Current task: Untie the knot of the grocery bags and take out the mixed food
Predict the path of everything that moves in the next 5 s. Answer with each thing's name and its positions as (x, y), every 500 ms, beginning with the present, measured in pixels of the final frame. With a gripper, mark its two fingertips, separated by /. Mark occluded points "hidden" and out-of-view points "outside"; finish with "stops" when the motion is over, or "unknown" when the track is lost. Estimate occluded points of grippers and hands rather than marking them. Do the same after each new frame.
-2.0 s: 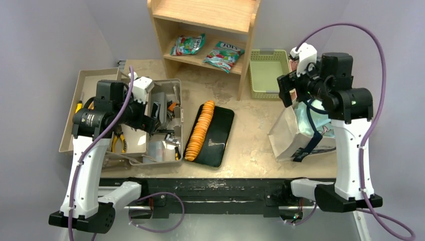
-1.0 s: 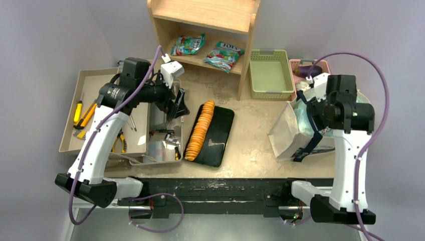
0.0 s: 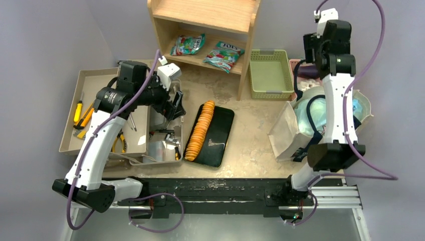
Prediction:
robot's left gripper: (171, 99)/(185, 112) (173, 100)/(186, 112) (172, 105)/(186, 117) (172, 105)/(186, 117) (174, 109)/(187, 120) (174, 109)/(187, 121) (176, 108)/(189, 120) (181, 111)/(190, 123) (181, 116)/(189, 128) stops
robot's right gripper: (315, 54)/(338, 50) (311, 84)/(326, 79) (308, 95)/(320, 88) (329, 111)/(340, 103) (359, 130)/(364, 126) (344, 119)/(367, 112) (328, 101)/(349, 105) (339, 109)/(360, 119) (335, 105)/(355, 118) (333, 96)/(352, 110) (331, 111)/(338, 117)

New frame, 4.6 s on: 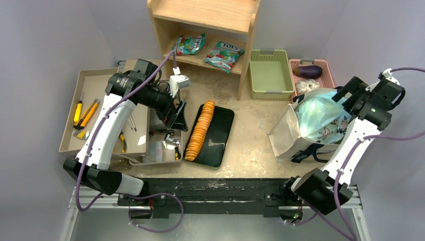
light blue plastic grocery bag: (323, 117) (324, 115) (308, 104) (280, 88) (252, 72) (258, 122) (259, 137) (259, 139) (259, 140) (253, 140) (255, 139)
yellow and white napa cabbage: hidden hidden hidden hidden (256, 72) (260, 124) (260, 136) (260, 136) (260, 135) (255, 132) (257, 130)
robot's left gripper: (179, 118)/(188, 130) (179, 117)/(187, 129) (179, 116)/(188, 127) (179, 118)/(189, 130) (173, 114)/(184, 122) (177, 117)/(186, 131) (195, 127)/(200, 144) (236, 128)/(235, 148) (259, 132)/(259, 137) (236, 145)/(236, 145) (240, 141)/(240, 141)
robot's right gripper: (335, 96)/(353, 110) (336, 113)/(336, 113) (353, 76)/(353, 76) (345, 23)/(345, 23) (260, 49)/(261, 49) (261, 113)/(261, 113) (255, 127)/(269, 120) (263, 135)/(274, 123) (271, 124)/(282, 117) (264, 128)/(276, 122) (253, 126)/(264, 117)

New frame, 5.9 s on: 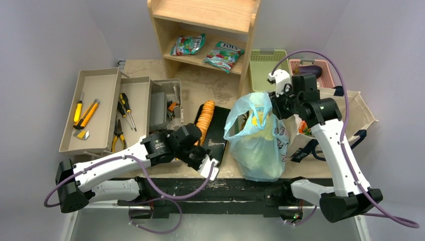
light blue plastic grocery bag: (257, 138) (256, 138) (256, 138) (256, 138) (256, 138) (257, 137) (257, 133) (252, 128) (250, 133) stops
yellow and white napa cabbage: (259, 127) (258, 127) (258, 127) (258, 127) (258, 125) (259, 121) (263, 115) (264, 110) (263, 117) stops
robot's left gripper: (215, 163)/(213, 165) (228, 127)/(229, 146) (225, 125)/(228, 141) (227, 128)/(229, 143) (228, 121)/(231, 136) (247, 119)/(253, 132) (257, 116)/(257, 116) (240, 121)/(240, 121) (221, 171)/(221, 171) (220, 117)/(221, 143) (203, 90)/(211, 109)
robot's right gripper: (272, 111)/(276, 109) (264, 116)/(272, 101) (261, 126)/(261, 112) (259, 127)/(256, 111) (255, 106)/(255, 106) (263, 91)/(263, 91) (279, 82)/(279, 82) (287, 77)/(287, 77) (285, 90)/(285, 90) (280, 87)/(294, 75) (260, 108)/(263, 103)

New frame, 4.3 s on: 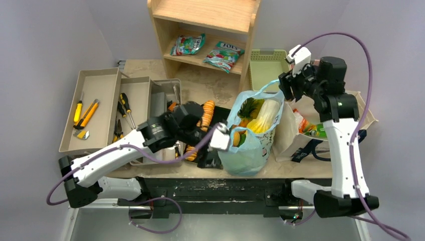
robot's left gripper: (230, 143)/(223, 167) (201, 93)/(209, 115) (198, 80)/(206, 96) (193, 73)/(200, 87) (199, 81)/(205, 97) (223, 85)/(226, 105) (251, 124)/(248, 133) (242, 141)/(242, 141) (240, 143)/(240, 143) (238, 144)/(238, 144) (237, 135)/(237, 135)
robot's right gripper: (280, 86)/(291, 78) (272, 104)/(278, 96) (249, 104)/(251, 101) (256, 110)/(256, 110) (265, 125)/(265, 125) (268, 114)/(274, 113) (267, 114)/(278, 114) (269, 108)/(279, 110) (265, 107)/(279, 110) (263, 115)/(268, 117) (260, 108)/(269, 108)

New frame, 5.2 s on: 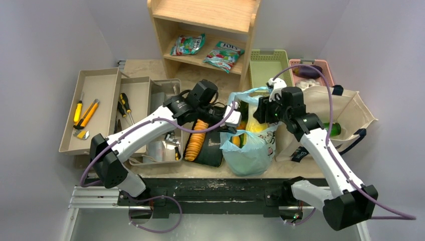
yellow and white napa cabbage: (256, 118) (251, 120) (248, 120) (246, 120) (245, 121) (243, 123) (243, 125) (243, 126) (246, 122) (249, 114) (251, 107)
robot's left gripper: (236, 133)/(236, 133) (234, 125)/(234, 129) (236, 115)/(236, 116) (236, 108)/(236, 109) (236, 95)/(234, 111) (237, 104)/(235, 111) (232, 108)/(231, 114) (229, 112)/(228, 119) (232, 106)/(231, 113) (236, 101)/(235, 109) (234, 90)/(234, 99)
robot's right gripper: (255, 115)/(263, 113) (248, 117)/(256, 112) (245, 118)/(251, 112) (245, 118)/(251, 111) (244, 118)/(249, 111) (241, 119)/(245, 111) (245, 114)/(253, 101) (239, 113)/(244, 106) (238, 123)/(245, 108) (236, 120)/(244, 106) (239, 118)/(248, 102)

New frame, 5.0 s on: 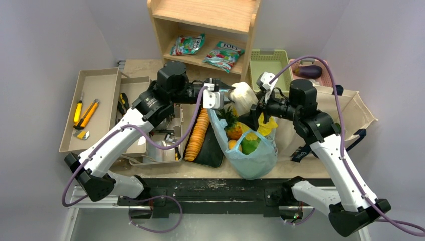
yellow and white napa cabbage: (251, 107) (250, 92) (302, 41) (322, 31) (309, 47) (309, 51) (308, 59) (308, 67) stops
robot's left gripper: (234, 90)/(234, 98) (229, 67)/(232, 84) (210, 37)/(222, 62) (206, 60)/(216, 82) (199, 59)/(210, 78) (198, 63)/(209, 81) (200, 67)/(209, 84) (209, 87)/(215, 103) (207, 88)/(216, 104) (204, 89)/(217, 102) (215, 96)/(215, 96)
robot's right gripper: (239, 118)/(248, 102) (244, 101)/(249, 93) (291, 46)/(303, 42) (313, 33)/(323, 33) (307, 48)/(318, 47) (307, 42)/(328, 39) (290, 35)/(308, 26) (235, 118)/(236, 116) (236, 121)/(238, 117) (226, 126)/(234, 114) (222, 126)/(231, 113)

